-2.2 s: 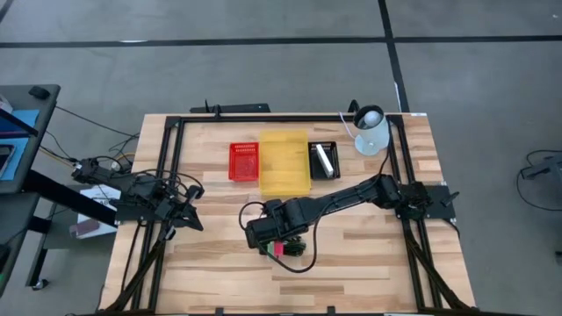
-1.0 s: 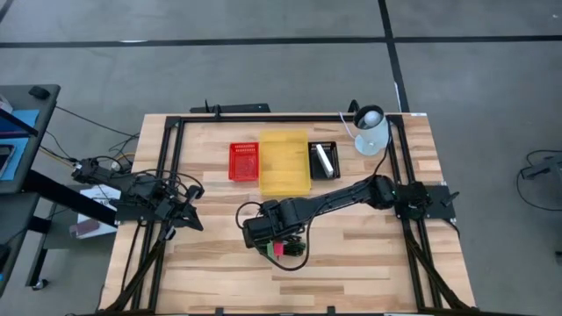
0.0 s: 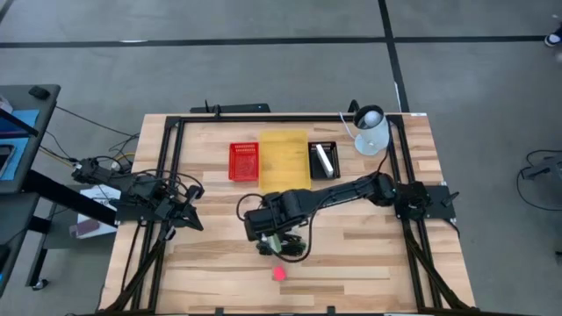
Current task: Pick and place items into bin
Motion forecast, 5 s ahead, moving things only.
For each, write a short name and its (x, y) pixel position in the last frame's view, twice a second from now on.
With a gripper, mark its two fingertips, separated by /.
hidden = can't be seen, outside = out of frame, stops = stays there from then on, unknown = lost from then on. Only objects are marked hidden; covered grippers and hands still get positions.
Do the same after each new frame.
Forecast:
green and white box: (274, 241) (291, 215) (298, 188) (303, 162) (310, 149) (323, 140) (332, 161) (326, 169) (325, 167) stops
robot's right gripper: (271, 229)/(274, 228) (288, 201)/(292, 200) (289, 168)/(293, 168) (298, 152)/(301, 151) (304, 137)/(307, 136) (319, 127)/(321, 127) (335, 152)/(337, 151) (319, 159)/(321, 158) (318, 158)/(320, 157) (320, 152)/(322, 151) (320, 153)/(323, 151)

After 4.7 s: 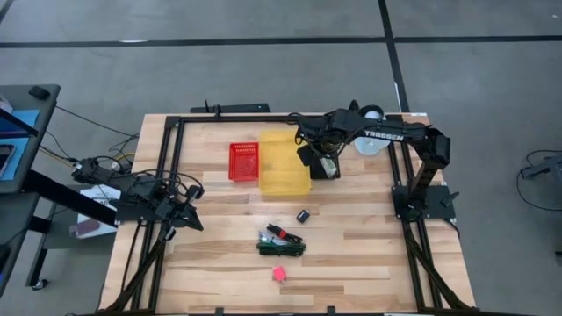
robot's left gripper: (202, 230)/(202, 230) (202, 230)/(202, 230) (202, 230)/(202, 230) (202, 230)/(202, 230) (202, 230)/(202, 230) (202, 230)/(202, 230) (199, 228)/(199, 228) (213, 198)/(213, 198) (230, 194)/(230, 196) (246, 191)/(244, 199) (253, 219)/(248, 224)
robot's right gripper: (320, 152)/(323, 151) (319, 153)/(324, 150) (319, 154)/(326, 150) (329, 186)/(333, 180) (320, 212)/(323, 204) (298, 243)/(300, 234) (299, 211)/(300, 202) (316, 182)/(313, 174) (328, 192)/(325, 186) (334, 211)/(329, 204) (339, 220)/(335, 214)

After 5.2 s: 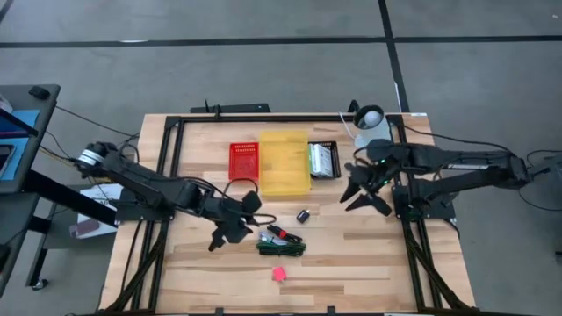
robot's left gripper: (259, 226)/(254, 232) (266, 241)/(260, 245) (277, 250)/(270, 255) (277, 243)/(267, 252) (275, 251)/(265, 259) (282, 263)/(271, 269) (286, 269)/(275, 275) stops

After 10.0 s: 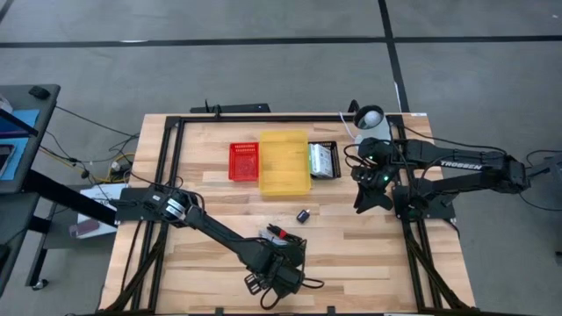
robot's left gripper: (286, 270)/(274, 278) (286, 270)/(274, 278) (286, 271)/(274, 278) (284, 272)/(276, 277) (284, 271)/(276, 276) (276, 258)/(269, 264) (278, 217)/(273, 225) (252, 157)/(250, 167) (241, 148)/(240, 157) (243, 143)/(242, 151) (244, 142)/(244, 154)

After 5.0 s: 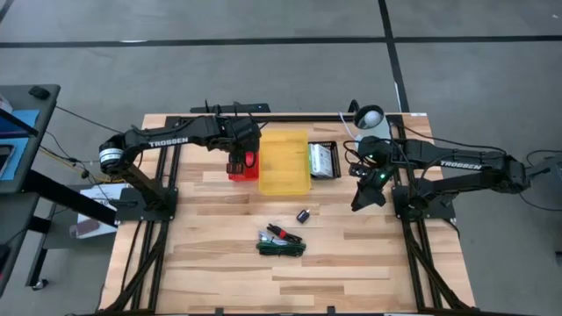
pink plug adapter: (249, 158) (247, 172) stops
robot's left gripper: (244, 142)/(244, 154) (228, 146)/(229, 158) (234, 137)/(237, 151) (211, 126)/(215, 141) (208, 127)/(212, 142) (209, 129)/(213, 143) (207, 131)/(211, 145) (207, 132)/(211, 145) (205, 134)/(210, 147) stops
robot's right gripper: (352, 211)/(351, 207) (339, 198)/(338, 194) (325, 182)/(323, 176) (320, 170)/(319, 163) (317, 144)/(318, 135) (309, 150)/(309, 133) (320, 185)/(311, 172) (318, 205)/(308, 193) (314, 208)/(303, 196) (313, 215)/(302, 204) (311, 220)/(301, 209)

